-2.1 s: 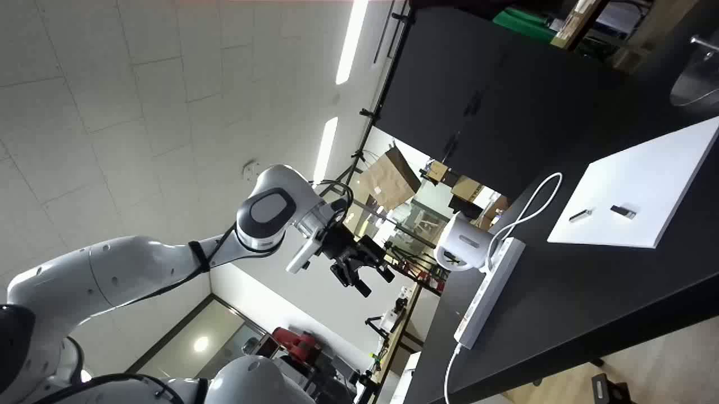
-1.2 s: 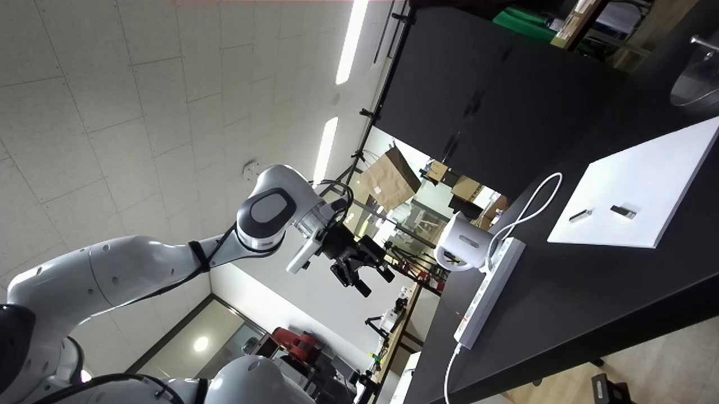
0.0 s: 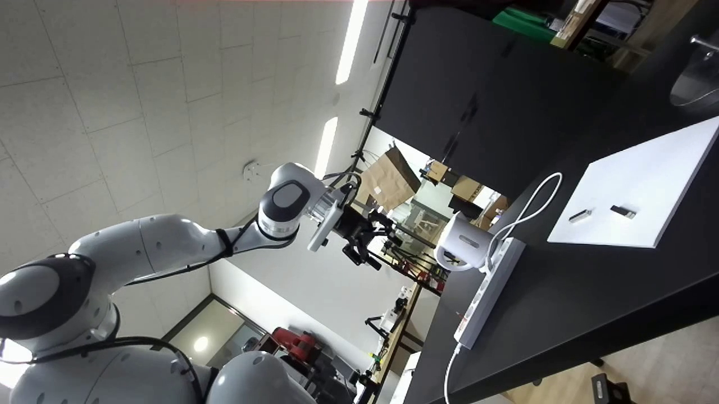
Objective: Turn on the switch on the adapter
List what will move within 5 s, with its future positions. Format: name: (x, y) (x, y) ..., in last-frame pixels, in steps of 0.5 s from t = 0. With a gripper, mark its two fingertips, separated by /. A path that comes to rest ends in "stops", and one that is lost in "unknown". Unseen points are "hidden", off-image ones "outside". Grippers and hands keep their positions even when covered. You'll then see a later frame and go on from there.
gripper: (400, 244)/(381, 267) (417, 238)/(405, 255) (416, 255)/(414, 259) (423, 265)/(423, 265) (426, 286)/(426, 286) (427, 286)/(427, 286) (427, 286)/(427, 286) (428, 287)/(428, 287) (433, 293)/(433, 293) (436, 308)/(436, 308) (443, 315)/(443, 315)

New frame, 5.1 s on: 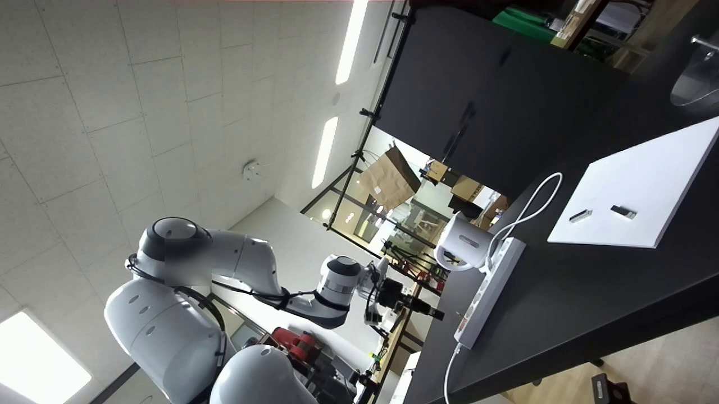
gripper: (444, 316)/(444, 316) (444, 317)/(444, 317) (447, 317)/(447, 317) (453, 318)/(453, 318) (458, 322)/(458, 322) (464, 324)/(464, 324) stops

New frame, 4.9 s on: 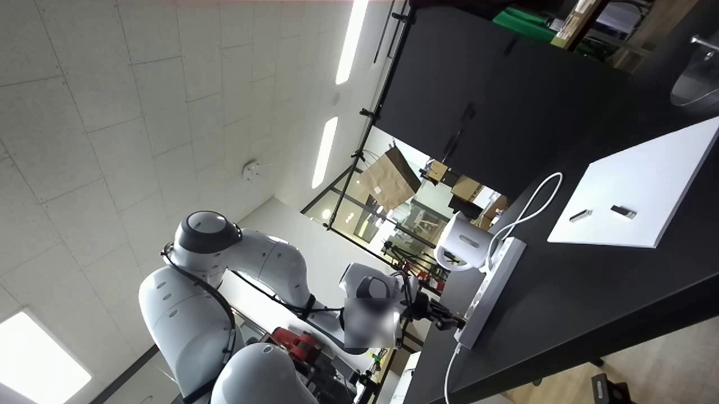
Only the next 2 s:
gripper: (465, 325)/(465, 324) (465, 324)/(465, 324) (458, 315)/(458, 315) (445, 307)/(445, 307) (446, 307)/(443, 303)

